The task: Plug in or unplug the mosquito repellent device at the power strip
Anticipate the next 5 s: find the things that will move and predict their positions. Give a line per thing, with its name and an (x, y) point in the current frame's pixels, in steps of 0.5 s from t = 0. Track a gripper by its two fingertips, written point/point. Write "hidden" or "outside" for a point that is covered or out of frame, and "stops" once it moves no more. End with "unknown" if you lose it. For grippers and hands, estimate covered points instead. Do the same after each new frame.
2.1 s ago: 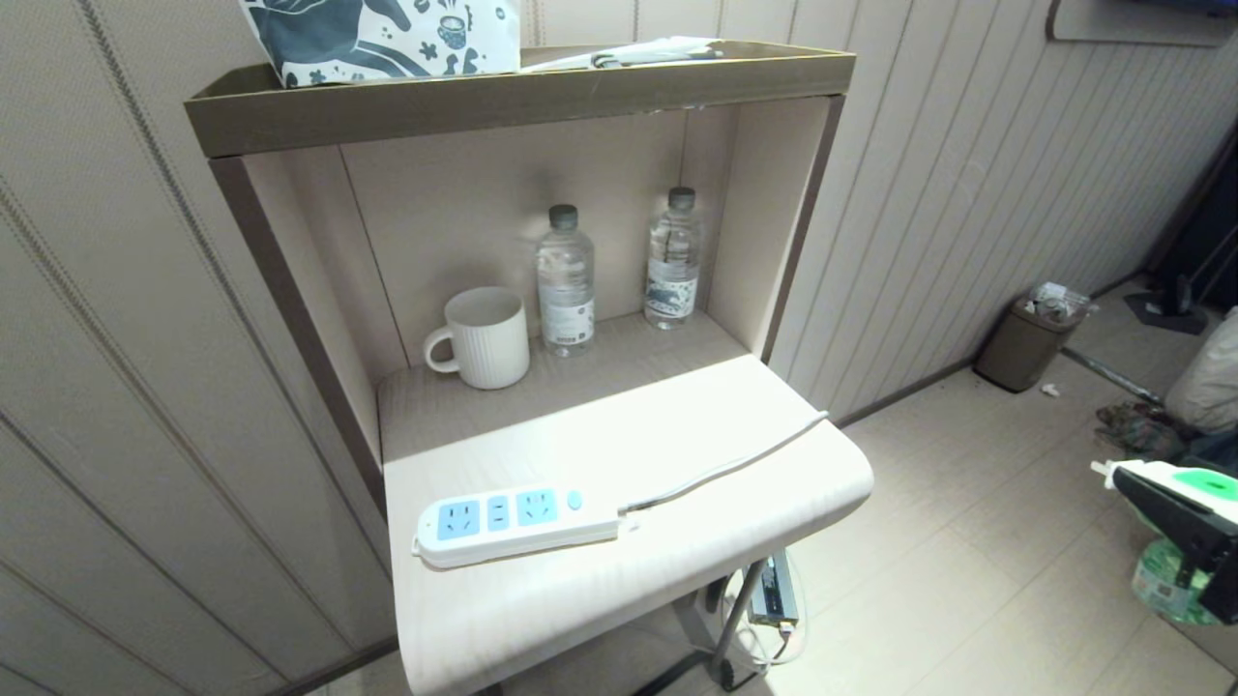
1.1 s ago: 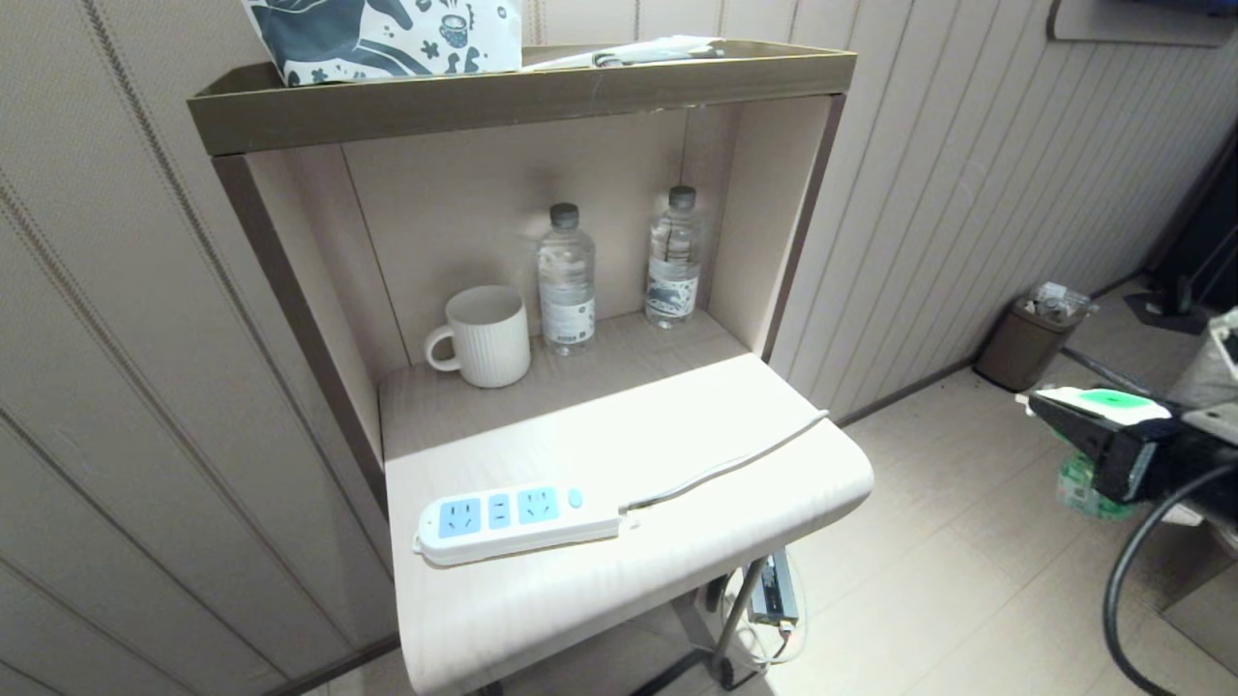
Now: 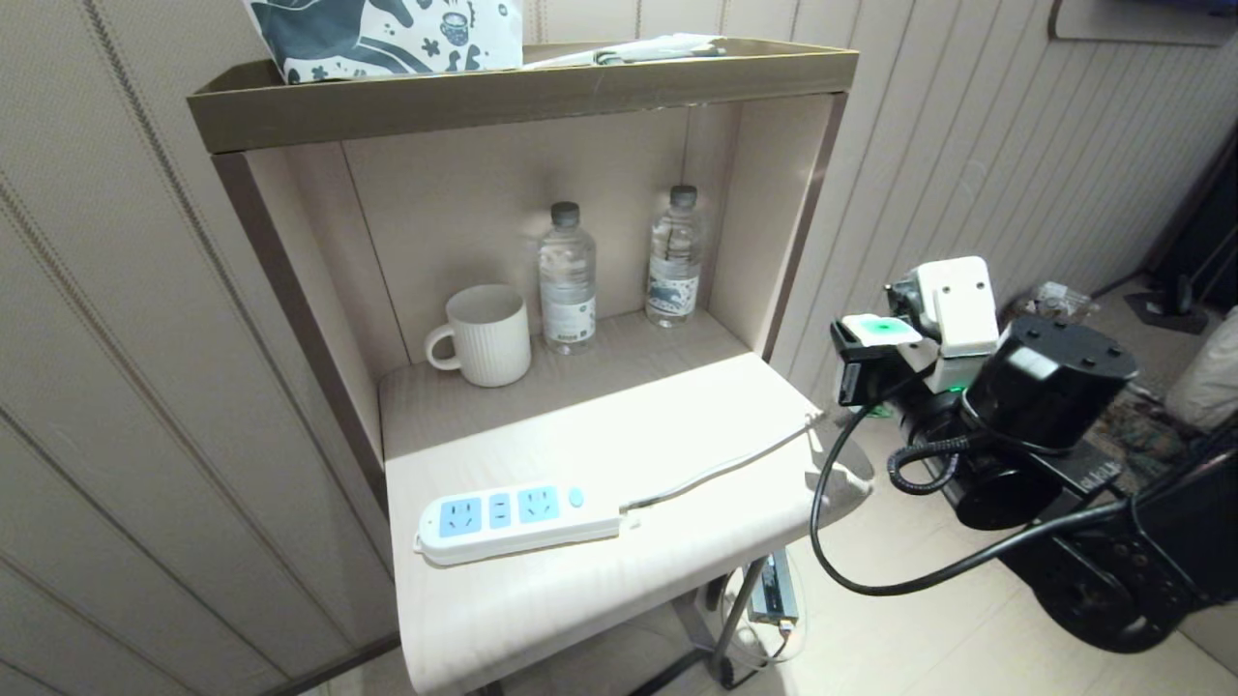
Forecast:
green and white mosquito repellent device: (876, 360) (824, 338) (781, 344) (746, 356) (737, 363) (738, 366) stops
robot's right gripper: (833, 324)/(892, 318) (793, 301)/(849, 296) (747, 308)/(800, 302) (713, 321)/(763, 316) (705, 330)/(754, 326) (694, 330)/(765, 324) (692, 320)/(779, 312) (680, 308)/(761, 296) (875, 283)/(880, 283) outside outside

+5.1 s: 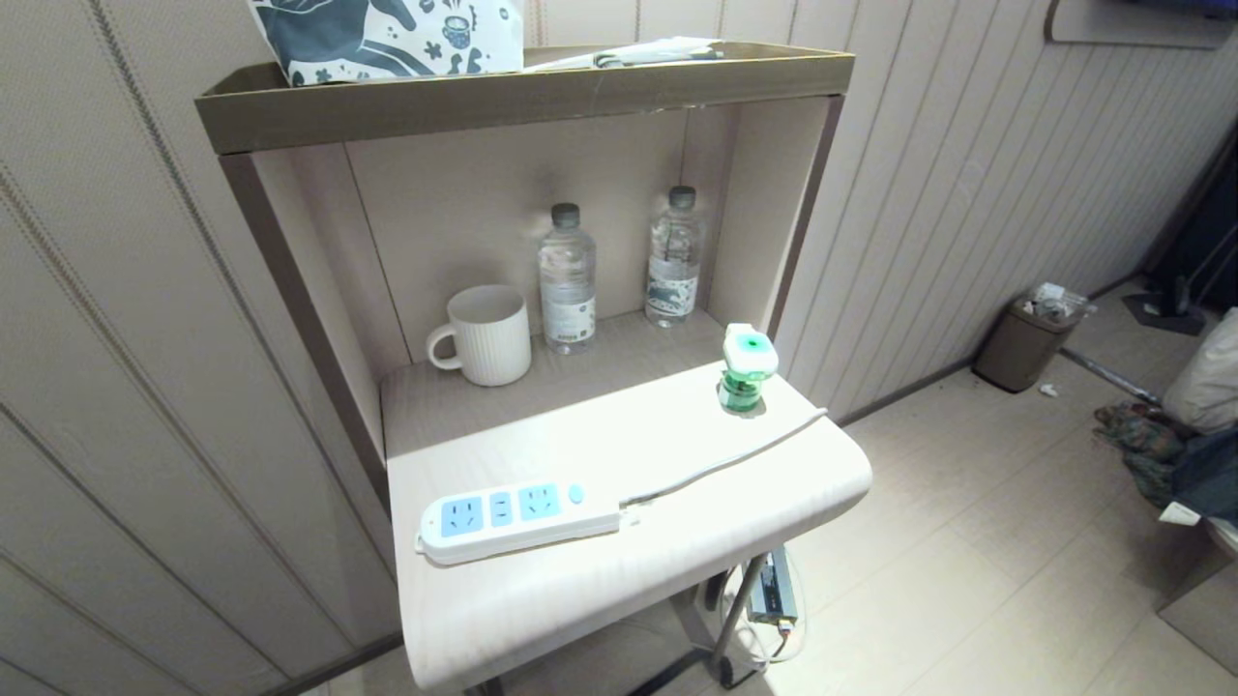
green and white mosquito repellent device: (747, 367) (747, 367) (747, 367) (748, 367) (750, 367) (763, 369) (932, 411) (1062, 450) stops

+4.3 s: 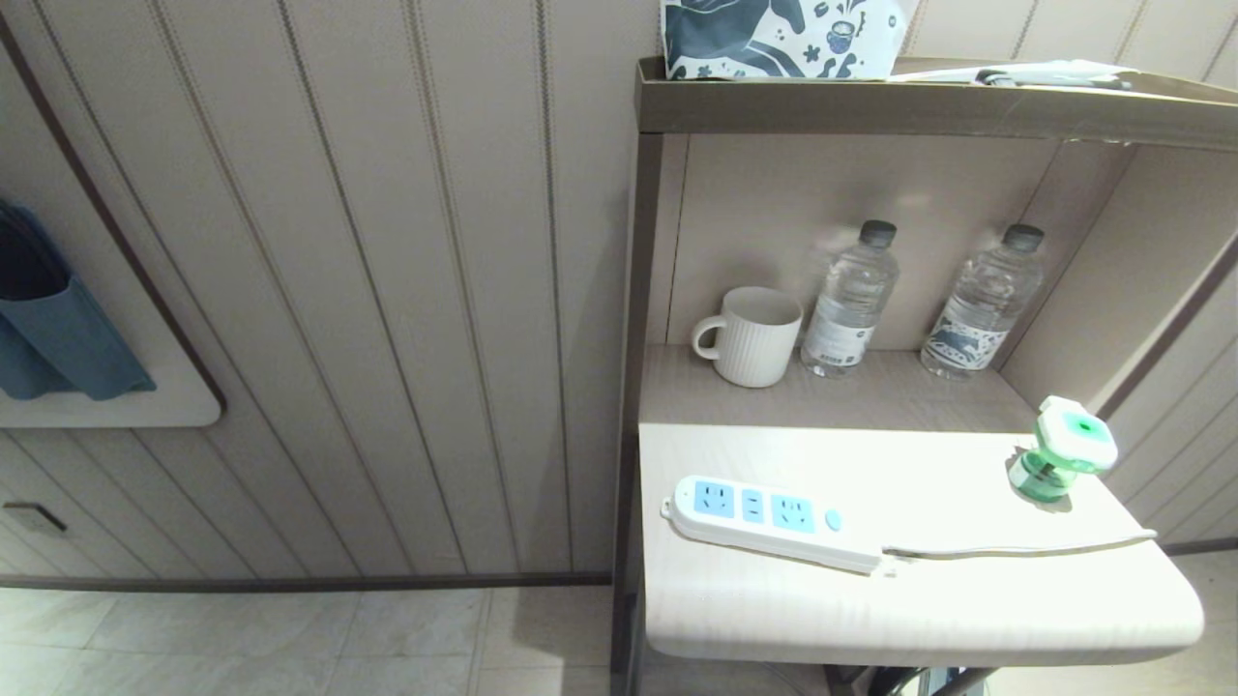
robot's right gripper: outside (1026, 526)/(1027, 524) outside outside outside (1146, 377)/outside (1043, 408)/(1162, 429) (1005, 422)/(1122, 440) (987, 417)/(1103, 433) (969, 413)/(1082, 428) (970, 414)/(1082, 428)

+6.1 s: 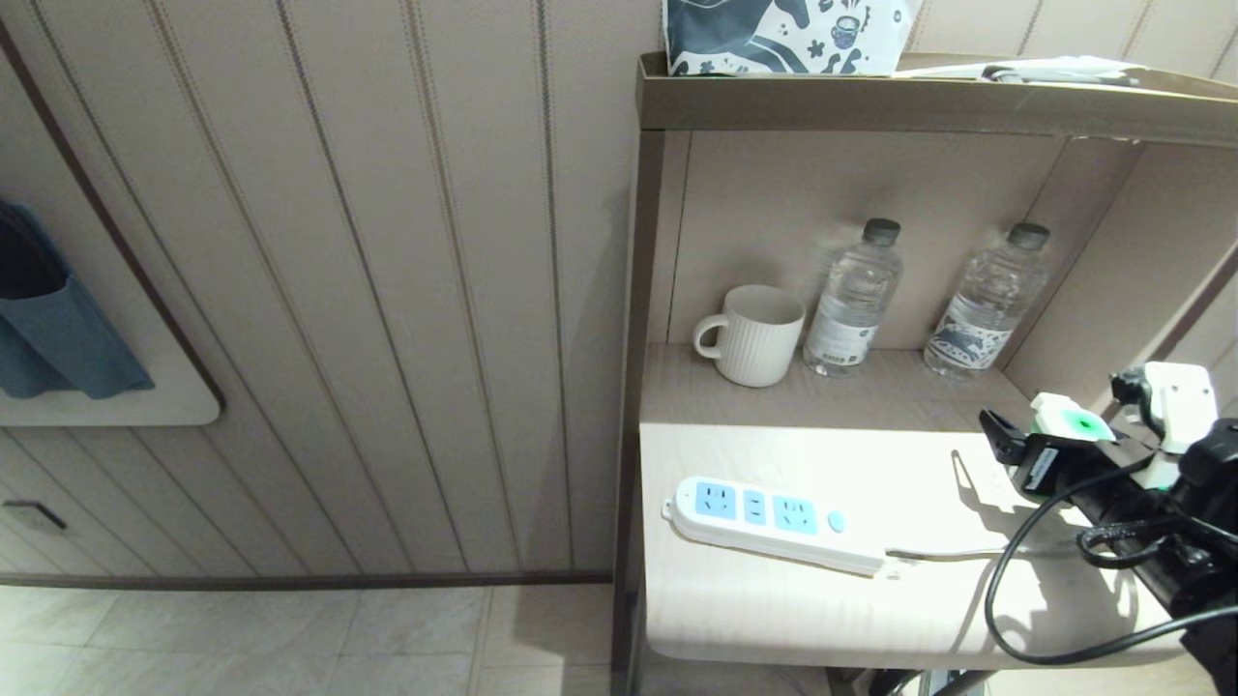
robot's right gripper: (972, 416)/(1085, 430) (966, 413)/(1078, 426) (962, 410)/(1072, 423) (980, 412)/(1050, 421) (985, 414)/(1045, 421) (979, 412)/(1059, 421) (977, 409)/(1078, 421) (972, 415)/(1082, 424) (967, 412)/(1079, 420) (990, 413)/(1053, 418) (992, 412)/(1054, 417)

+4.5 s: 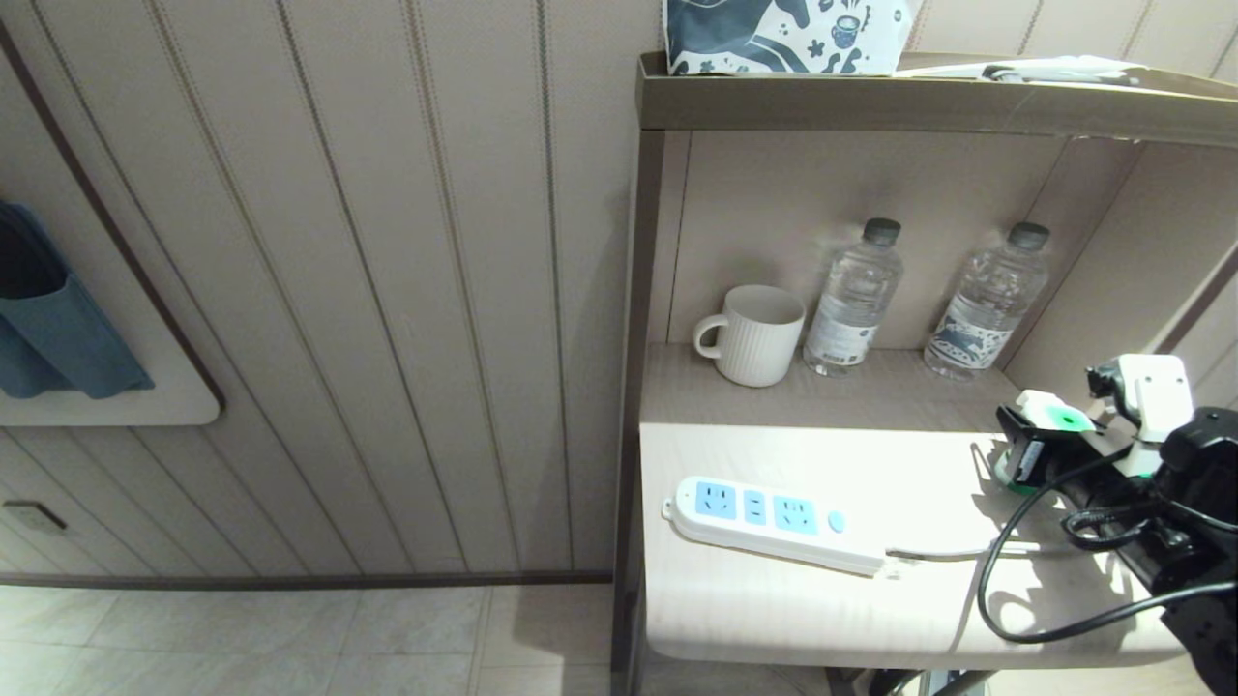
green and white mosquito repellent device: (1045, 441) (1046, 439) (1101, 380) (1199, 361) (1216, 402) (1132, 442) (1105, 509) (1113, 562) (1114, 566) (1108, 565) (1071, 559)
robot's right gripper: (991, 413)/(1053, 417) (993, 412)/(1055, 416) (1034, 354)/(1107, 353) (1161, 281)/outside (1148, 398)/(1215, 371) (1001, 449)/(1049, 396) (1012, 543)/(1026, 463) (1076, 648)/(1033, 542) (1078, 650)/(1037, 545) (1073, 652)/(1034, 548) (1043, 642)/(1007, 541)

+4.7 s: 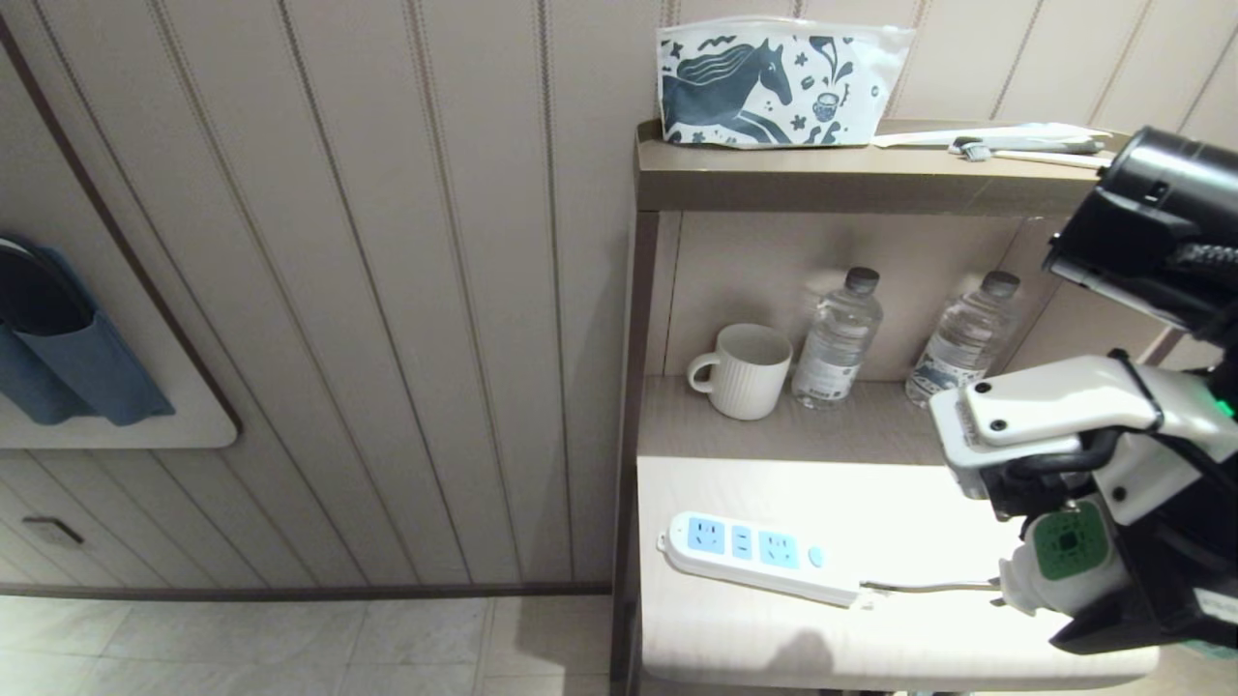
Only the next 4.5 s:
green and white mosquito repellent device: (1103, 565) (1043, 554) (984, 547) (932, 547) (861, 552) (832, 568) (795, 565) (759, 563) (785, 574) (781, 577)
robot's right gripper: (1067, 651)/(1028, 547) (1007, 626)/(977, 532) (940, 602)/(921, 522) (904, 604)/(891, 529) (814, 590)/(812, 528) (807, 629)/(805, 564) (768, 612)/(772, 551) (721, 586)/(728, 533) (752, 609)/(751, 549) (751, 610)/(750, 552)

